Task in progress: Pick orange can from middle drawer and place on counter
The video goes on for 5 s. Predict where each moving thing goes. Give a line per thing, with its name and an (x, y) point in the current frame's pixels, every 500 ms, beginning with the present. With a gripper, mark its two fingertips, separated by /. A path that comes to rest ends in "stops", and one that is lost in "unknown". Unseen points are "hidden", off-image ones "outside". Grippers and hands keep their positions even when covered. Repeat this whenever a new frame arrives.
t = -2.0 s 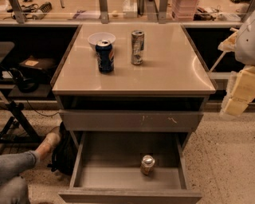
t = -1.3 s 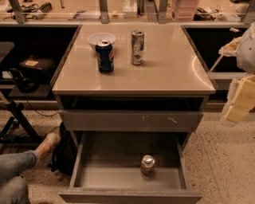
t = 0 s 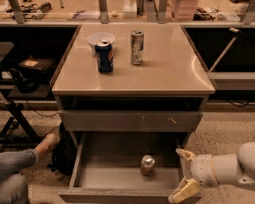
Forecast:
white gripper with yellow fingers: (170, 200)/(177, 150) (168, 202)/(175, 155) (160, 190)/(173, 149) (151, 177)/(171, 143) (148, 177)/(170, 143) (145, 175)/(169, 144) (140, 173)/(166, 145) (140, 172)/(164, 146) (139, 172)/(159, 149) (139, 173)/(158, 150) (139, 176)/(160, 152)

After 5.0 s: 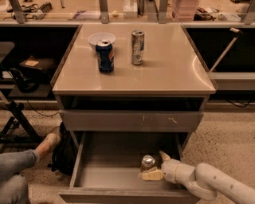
orange can: (147, 165) (147, 165) (147, 165) (147, 165) (147, 165) (146, 166) (145, 166) (155, 156) (164, 153) (172, 153) (180, 153)
white gripper with yellow fingers: (139, 176)/(160, 152) (140, 176)/(162, 152) (139, 175)/(163, 152) (135, 177)/(159, 156) (135, 174)/(156, 157) (138, 170)/(152, 159) (139, 169)/(151, 160) (149, 157)/(161, 150) (158, 153)/(169, 146) (166, 153)/(177, 146) (174, 152)/(186, 145)

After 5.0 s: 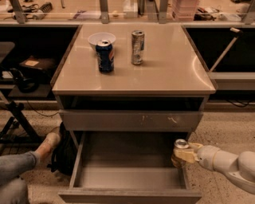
orange can: (180, 153) (193, 136) (194, 127) (196, 94) (195, 47) (191, 47) (192, 39) (184, 42) (177, 44) (174, 61) (175, 70)
white gripper with yellow fingers: (174, 152)/(186, 145) (187, 135)/(199, 126) (186, 126)/(200, 118) (188, 94)/(205, 82) (186, 48)/(207, 32) (181, 49)/(202, 33) (182, 42)/(200, 27) (176, 43)/(192, 30) (169, 44)/(184, 33) (167, 60)/(182, 50) (169, 69)/(183, 59)

